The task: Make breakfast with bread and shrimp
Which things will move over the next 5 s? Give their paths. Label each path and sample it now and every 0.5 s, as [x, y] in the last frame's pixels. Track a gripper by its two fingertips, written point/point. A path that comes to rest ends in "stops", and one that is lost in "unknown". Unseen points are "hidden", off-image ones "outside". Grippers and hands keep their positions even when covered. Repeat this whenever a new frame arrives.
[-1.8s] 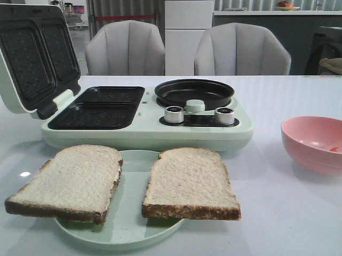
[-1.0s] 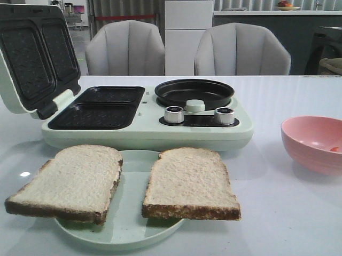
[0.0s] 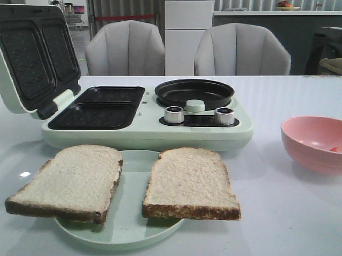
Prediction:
bread slice: [68, 183] [68, 183] [68, 183] [68, 183] [68, 183] [68, 183] [72, 177] [69, 161] [80, 71] [89, 72] [98, 75]
robot's left gripper: outside outside outside outside outside [37, 171]/[41, 217] [46, 164]/[48, 204] [36, 149]/[38, 165] [25, 46]/[32, 61] [75, 18]/[80, 29] [91, 51]/[94, 60]

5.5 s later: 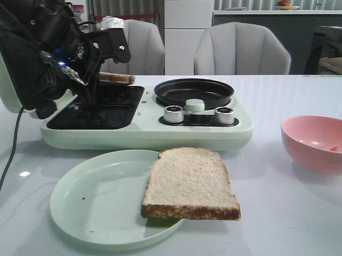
bread slice: [108, 78] [111, 86] stops
bread slice: [190, 185] [190, 185] [190, 185] [190, 185] [190, 185] [190, 185] [190, 185] [187, 185] [167, 159] [138, 120] [108, 81]
robot's left gripper: [88, 53]/[95, 68] [90, 50]/[100, 74] [76, 28]/[90, 56] [8, 41]/[43, 66] outside stops
robot's right gripper: outside outside outside outside outside outside [238, 197]/[279, 219] [196, 176]/[227, 198] [202, 171]/[215, 181] [171, 43]/[183, 58] [115, 42]/[125, 55]

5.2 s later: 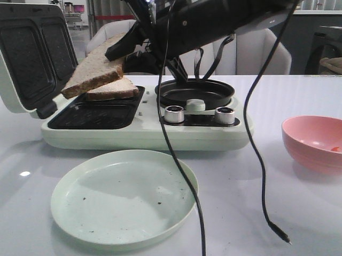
bread slice: [98, 67] [91, 100] [88, 113] stops
mint sandwich maker lid: [36, 59] [36, 59] [36, 59] [36, 59] [36, 59] [36, 59] [36, 59] [36, 59] [37, 58] [63, 74] [96, 95]
robot's left gripper: outside outside outside outside outside outside outside outside outside [9, 31]/[14, 28] outside
robot's right gripper: [110, 55]/[119, 66] [101, 74]/[117, 92] [125, 33]/[143, 47] [231, 7]/[256, 10] [323, 85]/outside [339, 106]/outside stops

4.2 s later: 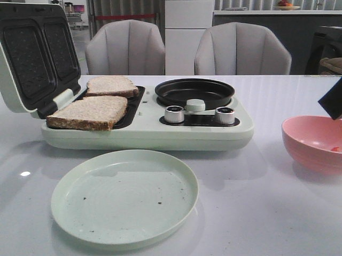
mint sandwich maker lid: [38, 58] [80, 85] [96, 95] stops
robot's left gripper: outside [23, 24]/[29, 21] [49, 2]/outside [92, 19]/[98, 19] outside outside stops
robot's right gripper: [339, 105]/outside [339, 105]/outside [339, 105]/outside [339, 105]/outside [339, 105]/outside [339, 105]/outside [339, 105]/outside outside outside outside outside

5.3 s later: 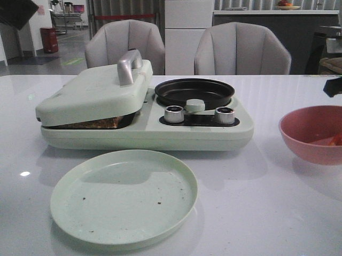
pink bowl: [319, 135] [259, 38] [215, 5] [209, 3] hidden [200, 15] [213, 9] [265, 27] [332, 105] [329, 148] [327, 148]
orange shrimp: [335, 142] [266, 50] [223, 19] [216, 19] hidden [198, 44] [185, 97] stops

